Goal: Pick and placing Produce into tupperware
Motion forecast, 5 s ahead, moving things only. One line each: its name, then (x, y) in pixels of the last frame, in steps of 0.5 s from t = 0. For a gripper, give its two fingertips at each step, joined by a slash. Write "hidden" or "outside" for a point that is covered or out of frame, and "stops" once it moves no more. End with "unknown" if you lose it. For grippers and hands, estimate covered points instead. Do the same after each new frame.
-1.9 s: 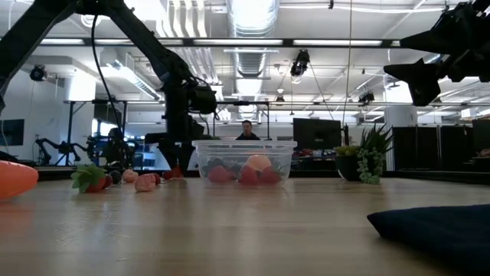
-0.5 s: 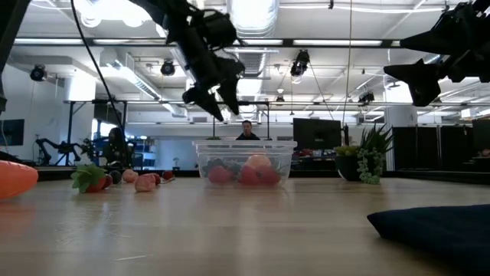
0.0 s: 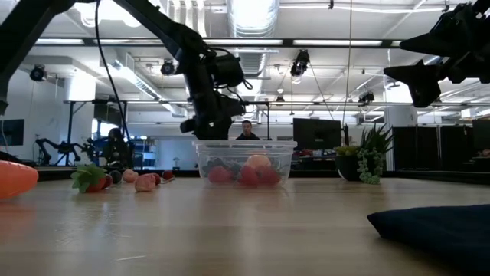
clear plastic container: (244, 163) (253, 163) (259, 163) (248, 163) (238, 163) stops
red strawberry: (219, 174) (224, 175) (228, 176) (215, 175) (202, 175) stops
red strawberry: (249, 175) (258, 176) (263, 177) (245, 177) (226, 176) stops
red strawberry: (269, 175) (279, 176) (284, 176) (271, 177) (257, 178) stops
peeled orange: (259, 167) (263, 167) (265, 167) stops
robot's left gripper: (218, 153)/(225, 151) (224, 151)/(231, 149) (227, 152)/(226, 153) (228, 172)/(227, 175) (237, 162)/(236, 164) (233, 166)/(232, 165) (237, 166)/(237, 165) (236, 176)/(236, 176) (235, 176)/(235, 176) (236, 157)/(236, 157) (240, 99)/(240, 96)

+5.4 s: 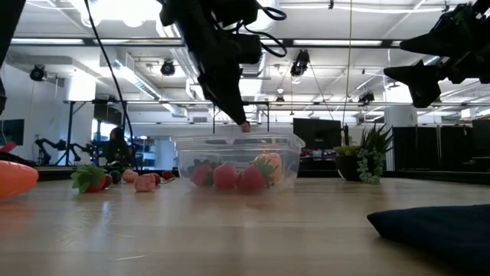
robot's left gripper: (240, 118)/(242, 116) (183, 124)/(188, 124) (169, 141)/(180, 139) (161, 171)/(172, 171) (167, 172)/(179, 171) (169, 170)/(180, 169) (166, 172)/(173, 171) stops

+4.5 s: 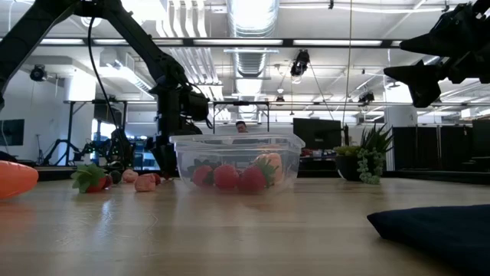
red cherry: (168, 176) (168, 176) (174, 164) (204, 117) (220, 122) hidden hidden hidden hidden hidden hidden
robot's left gripper: (168, 174)/(172, 174) (168, 174)/(171, 174) (169, 170)/(170, 170) (209, 111)/(210, 108) (228, 124)/(230, 119) (189, 123)/(186, 114) (156, 155)/(146, 156) (163, 163)/(153, 166) (160, 170)/(150, 174) (164, 173)/(154, 177) (161, 178)/(153, 181)

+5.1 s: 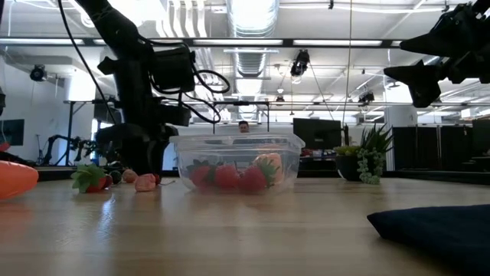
red cherry: (155, 179) (171, 150) (204, 118) (229, 134) (238, 170) stops
pink raspberry: (130, 176) (130, 176) (130, 176) (130, 176) (130, 176) (130, 176) (131, 176) (130, 176) (138, 167) (169, 155) (214, 160)
robot's left gripper: (160, 178)/(153, 181) (160, 177)/(157, 178) (209, 110)/(207, 109) (228, 127)/(228, 122) (154, 133)/(160, 134) (138, 151)/(148, 153) (119, 176)/(129, 179) (127, 178)/(136, 180) (131, 180)/(134, 180) (194, 110)/(196, 106) (227, 126)/(229, 120)

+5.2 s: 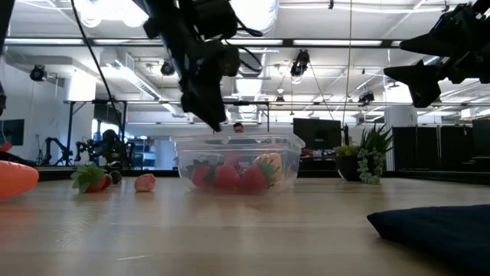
clear plastic container: (237, 163) (237, 163) (237, 163) (237, 163) (237, 163) (237, 163) (237, 163) (248, 163) stops
pink raspberry: (231, 162) (231, 162) (231, 162) (231, 162) (231, 162) (231, 162) (231, 162) (241, 163) stops
pink raspberry: (145, 183) (145, 183) (145, 183) (145, 183) (152, 175) (158, 166) (165, 158) (208, 112) hidden hidden hidden
red strawberry: (202, 175) (202, 175) (202, 175) (202, 175) (202, 175) (202, 175) (202, 175) (217, 176) stops
red strawberry: (226, 176) (226, 176) (226, 176) (226, 176) (226, 176) (226, 176) (226, 176) (245, 178) stops
red strawberry: (254, 178) (254, 178) (254, 178) (254, 178) (254, 178) (254, 178) (254, 178) (273, 179) stops
peeled orange: (267, 168) (267, 168) (267, 168) (267, 168) (267, 168) (267, 168) (267, 168) (279, 169) stops
robot's left gripper: (217, 125)/(221, 115) (159, 125)/(139, 119) (147, 157)/(131, 153) (152, 165)/(137, 160) (151, 181)/(136, 179) (153, 182)/(142, 183) (172, 158)/(169, 158) (213, 112)/(211, 113) (236, 120)/(233, 120) (152, 141)/(147, 147) (122, 155)/(128, 156)

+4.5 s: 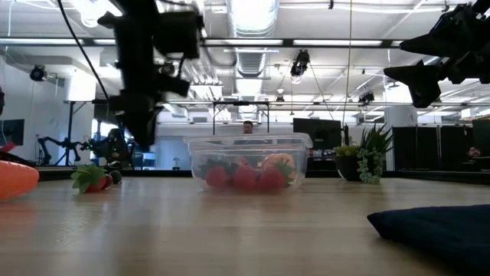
dark round berry: (115, 177) (115, 177) (115, 177) (115, 177) (116, 177) (145, 156) (212, 134) (247, 147) hidden hidden hidden
robot's left gripper: (152, 141)/(147, 147) (122, 155)/(128, 156) (115, 171)/(125, 171) (113, 179)/(122, 179) (117, 179)/(121, 179) (127, 167)/(131, 167) (229, 118)/(232, 113) (235, 150)/(241, 143) (148, 115)/(165, 113) (102, 155)/(127, 154) (92, 174)/(114, 174)

